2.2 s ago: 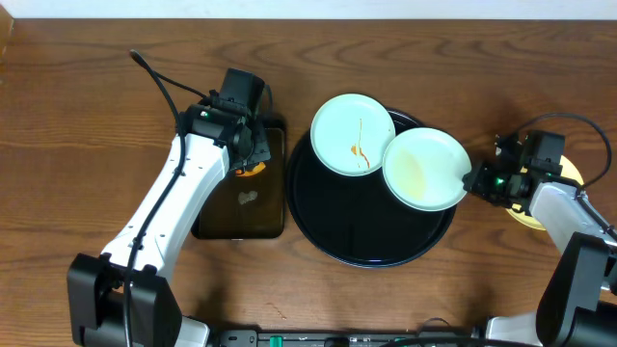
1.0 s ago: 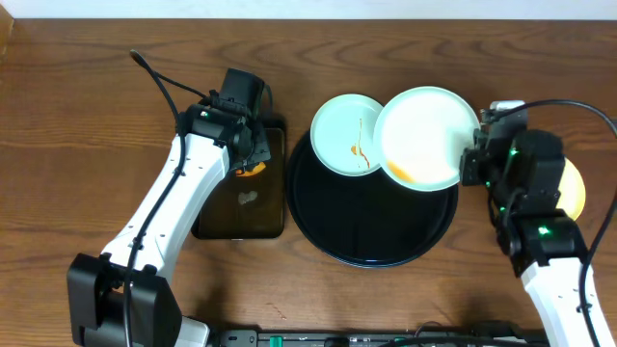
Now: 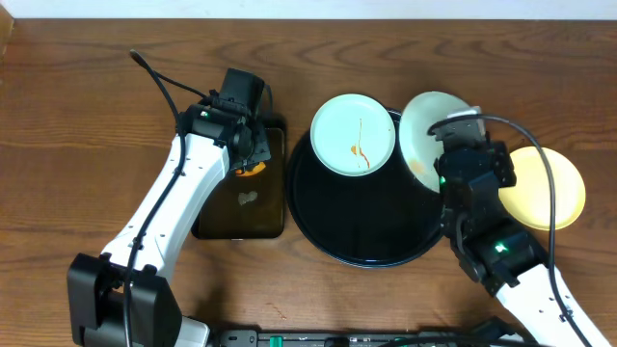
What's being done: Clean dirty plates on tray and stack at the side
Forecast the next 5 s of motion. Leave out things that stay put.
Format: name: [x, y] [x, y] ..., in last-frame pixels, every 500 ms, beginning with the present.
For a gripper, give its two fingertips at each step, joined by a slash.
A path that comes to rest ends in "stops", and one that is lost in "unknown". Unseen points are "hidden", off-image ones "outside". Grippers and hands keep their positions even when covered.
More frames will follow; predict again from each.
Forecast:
pale green plate with yellow smear: [440, 144] [490, 160] [532, 175] [539, 184] [545, 188] stops
pale green plate with sauce streak: [353, 134] [353, 134] [353, 134] [353, 134] [353, 134] [353, 134] [353, 150] [349, 169] [346, 183] stops
orange and green sponge: [250, 162] [250, 162] [250, 162] [250, 162] [250, 162] [250, 162] [250, 162] [295, 164] [347, 171] [367, 187] [373, 195]
robot's left gripper: [242, 154]/[244, 154] [242, 154]/[244, 154] [242, 154]/[244, 154] [242, 154]/[244, 154] [242, 155]/[244, 154] [242, 155]/[244, 155] [242, 155]/[244, 155] [277, 146]/[279, 146] [343, 170]/[344, 170] [365, 190]/[366, 190] [368, 196]/[370, 196]
robot's right gripper: [483, 133]/[483, 133] [549, 169]/[549, 169] [565, 181]/[584, 197] [523, 166]/[528, 169] [427, 143]/[446, 144] [401, 124]/[419, 124] [390, 147]/[392, 147] [388, 178]/[388, 178] [386, 185]/[386, 185] stops

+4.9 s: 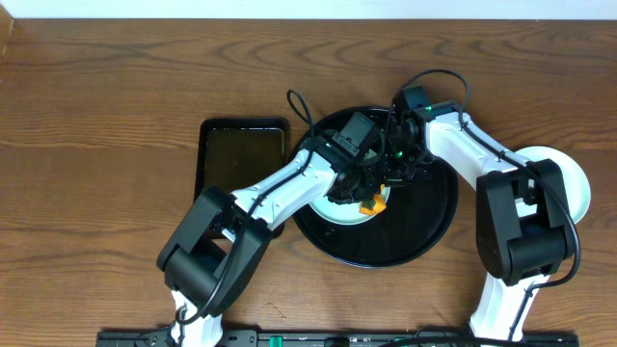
pale green plate with sauce streak: [346, 183] [346, 183] [346, 183] [346, 183] [346, 183] [336, 180] [336, 173] [335, 173] [335, 173] [336, 176] [349, 169]
orange and green sponge: [374, 195] [371, 194] [352, 180] [310, 169] [262, 167] [253, 178] stops
robot's left gripper: [369, 194]/[371, 194] [368, 196]/[370, 195] [346, 179]/[348, 179] [309, 178]/[311, 179] [255, 164]/[257, 164] [246, 175]/[248, 175] stops
robot's right gripper: [386, 185]/[386, 185] [386, 185]/[386, 185] [387, 186]/[387, 186] [387, 186]/[387, 186] [384, 183]/[388, 183] [376, 176]/[376, 176] [385, 163]/[386, 163] [379, 150]/[389, 148] [354, 137]/[367, 130] [364, 154]/[364, 154] [399, 159]/[399, 159]

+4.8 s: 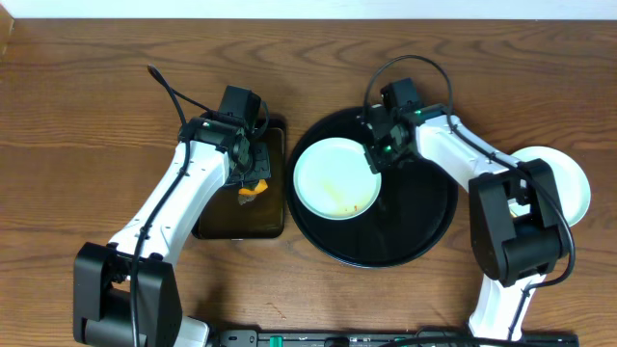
pale green plate with sauce streak: [337, 178] [365, 156] [383, 137] [395, 141] [433, 145] [470, 148] [507, 154] [523, 168] [538, 182] [545, 187] [545, 187]
robot's left gripper: [247, 174]/[249, 173] [247, 173]/[249, 173] [247, 173]/[249, 173] [248, 171]/[250, 170] [248, 170]/[250, 170] [237, 165]/[239, 164] [238, 176]/[243, 176] [222, 174]/[253, 173] [208, 169]/[247, 166] [208, 201]/[248, 198] [195, 213]/[236, 208]
robot's right gripper: [374, 161]/[374, 161] [406, 154]/[406, 154] [425, 127]/[425, 127] [431, 120]/[431, 120] [423, 112]/[423, 112] [471, 127]/[471, 127] [565, 161]/[565, 161] [591, 175]/[607, 187] [510, 154]/[537, 168] [444, 169]/[491, 175] [432, 193]/[482, 190]

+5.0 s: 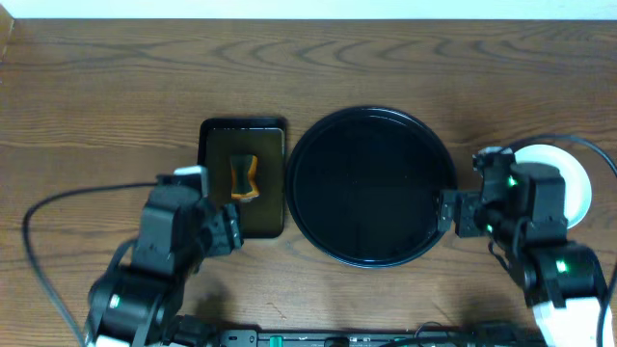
robot's left gripper: [195, 213]/[236, 208] [188, 218]/[230, 214] [188, 219]/[230, 214] [188, 219]/[230, 215] [188, 219]/[230, 215] [188, 219]/[230, 215] [188, 219]/[230, 215] [182, 222]/[224, 216] [172, 208]/[211, 202] [178, 190]/[218, 190] [188, 197]/[228, 199]
robot's right gripper: [432, 193]/[482, 190] [437, 209]/[489, 206] [441, 210]/[494, 207] [463, 197]/[522, 193] [449, 195]/[502, 192] [446, 199]/[498, 196] stops

